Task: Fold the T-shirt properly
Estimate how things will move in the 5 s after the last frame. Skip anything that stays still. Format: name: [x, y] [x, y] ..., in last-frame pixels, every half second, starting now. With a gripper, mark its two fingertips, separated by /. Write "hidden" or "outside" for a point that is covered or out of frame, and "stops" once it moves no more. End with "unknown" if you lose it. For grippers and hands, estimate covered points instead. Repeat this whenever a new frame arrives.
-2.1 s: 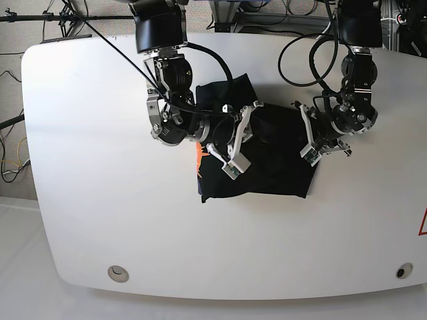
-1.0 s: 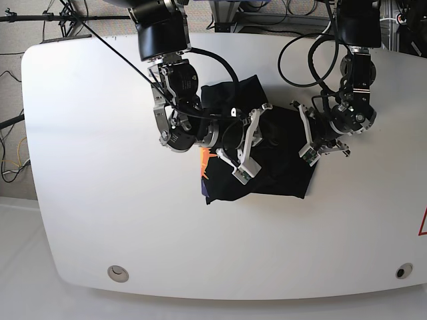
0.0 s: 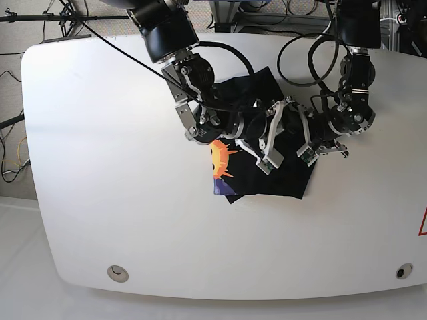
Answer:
robot's left gripper: [298, 148]/[292, 142] [299, 147]/[293, 141] [308, 150]/[302, 144] [313, 151]/[306, 145] [341, 169]/[334, 164] [327, 163]/[320, 156] [298, 149]/[292, 144] [296, 146]/[293, 144] [273, 134]/[270, 131] [269, 120]/[268, 119] [270, 132]/[268, 130]
robot's right gripper: [300, 126]/[298, 128] [298, 132]/[296, 133] [294, 136]/[281, 146] [288, 140]/[269, 154] [290, 140]/[271, 156] [297, 137]/[280, 154] [274, 152]/[260, 165] [262, 162]/[262, 162] [264, 173]/[264, 173] [263, 182]/[263, 182] [248, 180]/[248, 180]

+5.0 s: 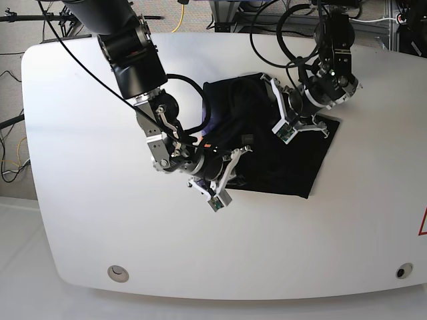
black T-shirt with colorful print: [262, 138] [250, 134] [235, 133] [233, 131] [235, 126] [237, 120] [238, 117] [238, 117] [239, 117] [241, 119] [244, 121]
robot's left gripper: [270, 132]/[268, 130] [275, 142]/[273, 141] [306, 152]/[304, 151] [306, 171]/[304, 170] [258, 156]/[257, 155] [259, 147]/[257, 146] [290, 133]/[288, 132] [285, 111]/[284, 110] [275, 114]/[274, 113] [272, 128]/[272, 127] [287, 139]/[287, 139]
robot's right gripper: [248, 180]/[248, 180] [224, 163]/[224, 164] [195, 164]/[194, 165] [203, 156]/[203, 157] [201, 147]/[200, 148] [203, 142]/[203, 142] [198, 149]/[197, 149] [188, 172]/[188, 172] [211, 184]/[210, 184] [208, 160]/[208, 160] [201, 131]/[201, 131]

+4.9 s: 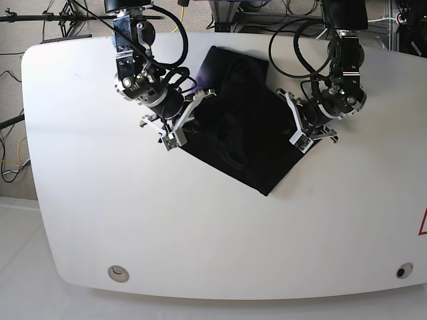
robot's left gripper: [285, 136]/[284, 136] [283, 147]/[282, 146] [271, 146]/[271, 145] [273, 157]/[272, 156] [272, 165]/[271, 164] [280, 147]/[279, 146] [275, 137]/[274, 136] [263, 136]/[263, 135] [267, 147]/[267, 146] [275, 153]/[274, 152] [266, 134]/[266, 133]
robot's right gripper: [202, 132]/[202, 132] [198, 133]/[198, 133] [196, 138]/[196, 138] [203, 149]/[203, 149] [200, 154]/[200, 154] [196, 149]/[195, 149] [216, 136]/[216, 136] [208, 144]/[208, 144] [198, 140]/[197, 140] [197, 149]/[197, 149] [200, 143]/[200, 143]

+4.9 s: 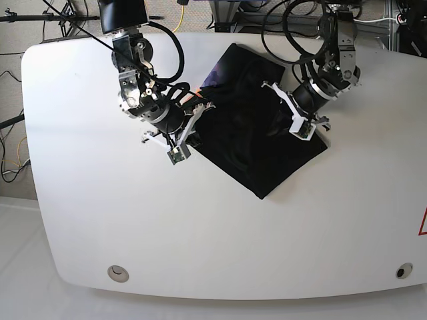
robot's left gripper: [269, 139]/[268, 138] [270, 136]/[269, 135] [276, 129]/[276, 129] [288, 139]/[287, 139] [279, 136]/[278, 136] [285, 142]/[285, 141] [279, 145]/[279, 144] [284, 144]/[283, 143] [296, 139]/[295, 139] [302, 121]/[301, 120] [292, 144]/[291, 143]
robot's right gripper: [201, 142]/[201, 143] [199, 153]/[199, 153] [192, 153]/[191, 153] [192, 146]/[192, 146] [198, 142]/[198, 142] [200, 119]/[200, 119] [201, 122]/[201, 122] [201, 132]/[200, 132] [201, 135]/[200, 135] [198, 131]/[198, 131] [200, 121]/[200, 121]

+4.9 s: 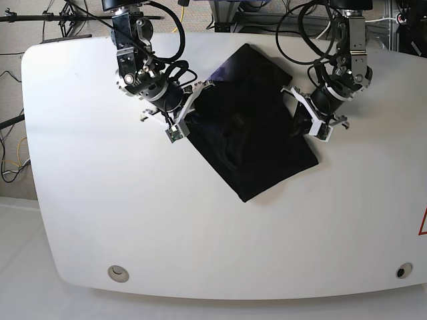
black T-shirt with colorful print: [248, 120] [247, 122] [247, 122] [247, 122] [247, 122] [247, 122] [247, 122] [247, 122] [247, 122] [247, 128] [248, 133]
robot's left gripper: [293, 136]/[292, 136] [273, 147]/[272, 146] [274, 132]/[273, 132] [280, 136]/[279, 135] [279, 139]/[278, 138] [284, 130]/[283, 129] [295, 125]/[294, 124] [309, 145]/[308, 145] [279, 145]/[278, 145] [265, 135]/[264, 135] [274, 157]/[273, 157]
robot's right gripper: [200, 123]/[200, 123] [201, 121]/[201, 122] [199, 139]/[198, 139] [196, 143]/[195, 143] [201, 145]/[201, 145] [202, 163]/[202, 163] [197, 156]/[197, 156] [198, 156]/[198, 157] [200, 163]/[200, 163] [187, 152]/[187, 152] [193, 128]/[193, 128]

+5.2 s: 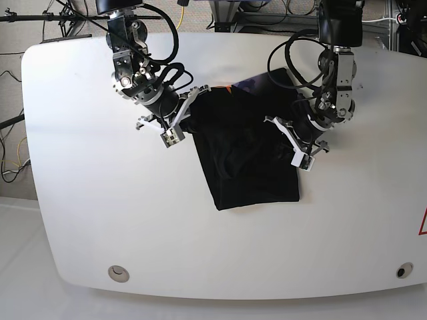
black T-shirt with colorful print: [248, 135] [250, 130] [250, 130] [250, 130] [250, 130] [250, 130] [250, 130] [251, 130] [260, 128] [265, 125] [268, 123]
robot's left gripper: [275, 161]/[274, 161] [276, 142]/[275, 141] [275, 139]/[274, 139] [302, 153]/[301, 153] [299, 153]/[298, 152] [284, 131]/[284, 131] [293, 136]/[292, 136] [292, 140]/[291, 140] [293, 130]/[292, 130] [297, 145]/[296, 145] [298, 149]/[297, 149]
robot's right gripper: [196, 131]/[196, 131] [200, 136]/[200, 136] [224, 142]/[224, 142] [208, 145]/[208, 146] [194, 160]/[193, 160] [228, 161]/[228, 162] [206, 159]/[206, 159] [203, 158]/[202, 158] [225, 157]/[225, 157] [208, 185]/[208, 185] [205, 172]/[204, 172]

